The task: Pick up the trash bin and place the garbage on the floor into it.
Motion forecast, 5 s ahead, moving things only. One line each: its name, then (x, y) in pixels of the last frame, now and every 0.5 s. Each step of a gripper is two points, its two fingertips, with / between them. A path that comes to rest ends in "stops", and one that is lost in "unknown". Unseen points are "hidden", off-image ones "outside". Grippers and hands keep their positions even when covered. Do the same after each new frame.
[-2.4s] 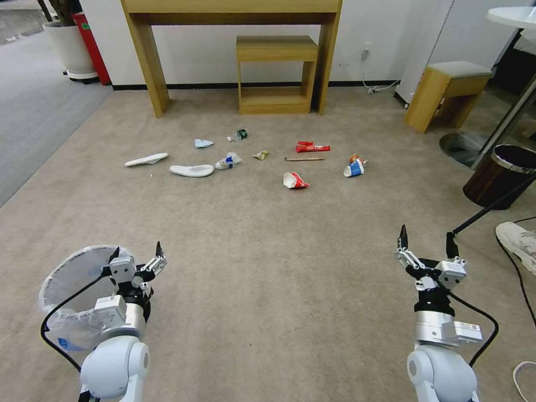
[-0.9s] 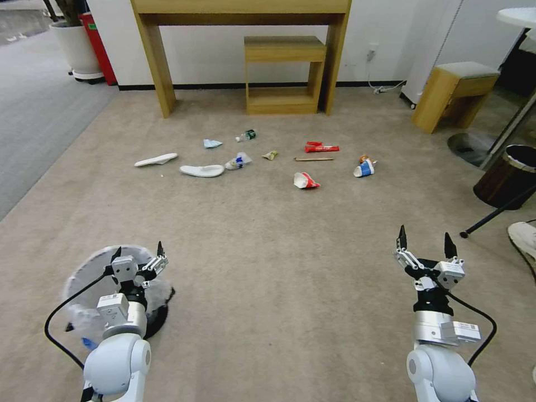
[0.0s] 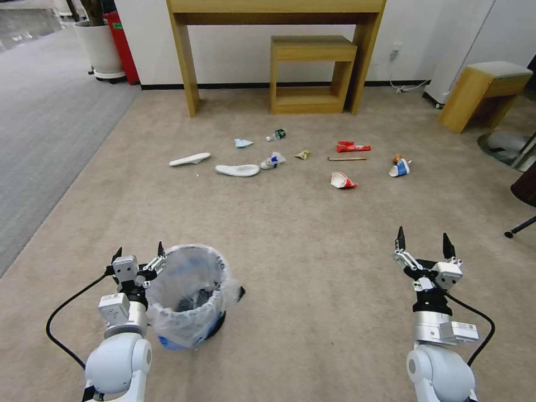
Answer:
trash bin with plastic liner: (190, 296) (210, 295) (218, 295) (217, 298) (215, 308) (215, 314) stops
white slipper: (238, 170) (249, 170) (253, 170) (253, 172) stops
robot's left gripper: (123, 251)/(163, 245) (124, 252)/(163, 245) (124, 252)/(164, 246) (125, 253)/(164, 246) (125, 253)/(165, 246) (130, 257)/(168, 251) (152, 261)/(188, 254) (166, 279)/(200, 272) (166, 287)/(199, 279) stops
robot's right gripper: (445, 236)/(401, 229) (447, 236)/(402, 229) (446, 235)/(402, 229) (447, 236)/(402, 230) (447, 236)/(402, 230) (452, 239)/(408, 232) (456, 242)/(410, 236) (457, 245)/(410, 240) stops

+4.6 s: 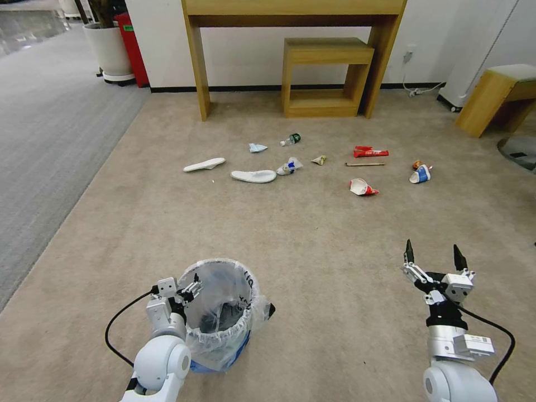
robot's left gripper: (166, 288)/(199, 279) (166, 288)/(200, 280) (166, 288)/(200, 280) (167, 288)/(200, 280) (167, 288)/(200, 280) (167, 288)/(200, 280) (167, 288)/(200, 280) (167, 288)/(200, 280) (167, 288)/(200, 280) (155, 279)/(191, 271) (133, 259)/(174, 251)

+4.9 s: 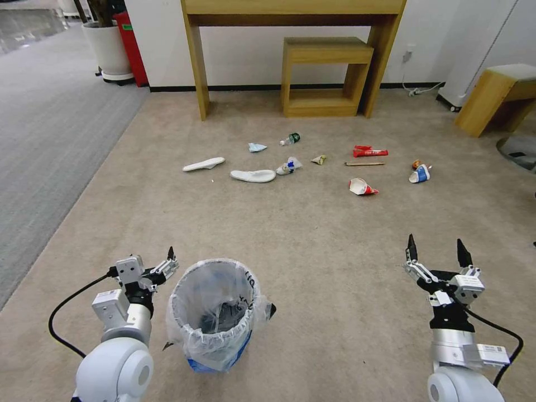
robot's left gripper: (133, 259)/(174, 250) (135, 259)/(176, 251) (145, 269)/(184, 263) (153, 275)/(191, 270) (163, 281)/(201, 277) (162, 293)/(200, 289) (157, 298)/(195, 294) (158, 305)/(195, 301) (159, 309)/(196, 304) (161, 312)/(197, 307) (163, 312)/(198, 306)
robot's right gripper: (459, 242)/(411, 237) (463, 245)/(413, 241) (463, 250)/(414, 245) (465, 254)/(415, 248) (470, 257)/(418, 251) (472, 260)/(420, 253) (468, 261)/(417, 254) (466, 262)/(415, 255) (465, 261)/(415, 255) (461, 261)/(412, 254) (460, 260)/(412, 253)

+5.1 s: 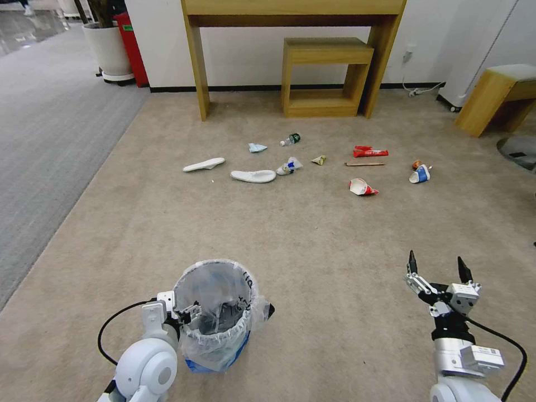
trash bin with plastic liner: (215, 314) (217, 314) (220, 314) (222, 315) (221, 315) (220, 313) (217, 302) (216, 293) (214, 290) (212, 291) (210, 291)
robot's left gripper: (165, 311)/(197, 306) (177, 309)/(189, 307) (184, 310)/(187, 310) (186, 311)/(188, 311) (183, 307)/(185, 307) (182, 301)/(182, 301) (180, 288)/(180, 288) (179, 279)/(179, 279) (175, 280)/(175, 280) stops
robot's right gripper: (459, 260)/(412, 253) (458, 260)/(411, 253) (458, 261)/(411, 255) (456, 263)/(409, 257) (458, 266)/(411, 260) (458, 267)/(411, 262) (460, 270)/(413, 264) (467, 277)/(418, 270) (468, 274)/(418, 268) (466, 273)/(416, 268) (457, 271)/(411, 266)

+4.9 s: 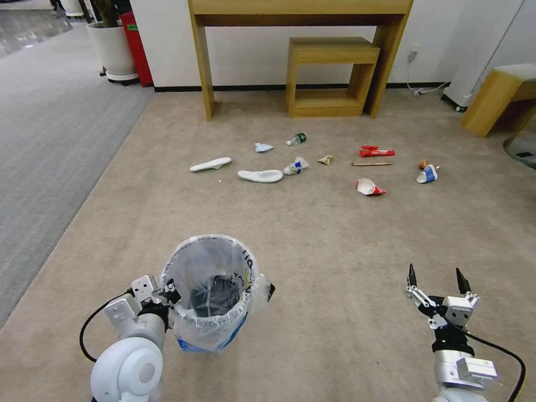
white slipper: (260, 176) (272, 176) (292, 176) (311, 177) (318, 177) (321, 186) (325, 196) (330, 215) (338, 243) (346, 276) (352, 298)

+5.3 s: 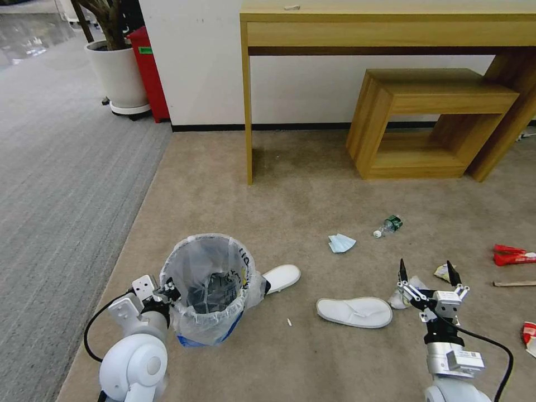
white slipper: (355, 312) (355, 312) (355, 312) (355, 312) (355, 312) (355, 312) (355, 312) (355, 311) (355, 310) (359, 305) (368, 295)
robot's right gripper: (448, 264)/(402, 262) (447, 262)/(401, 261) (445, 253)/(399, 256) (431, 249)/(392, 264) (447, 290)/(416, 311) (431, 310)/(405, 330) (412, 298)/(389, 317) (391, 298)/(371, 318) (372, 299)/(354, 318) (369, 301)/(361, 309) (371, 299)/(371, 299)

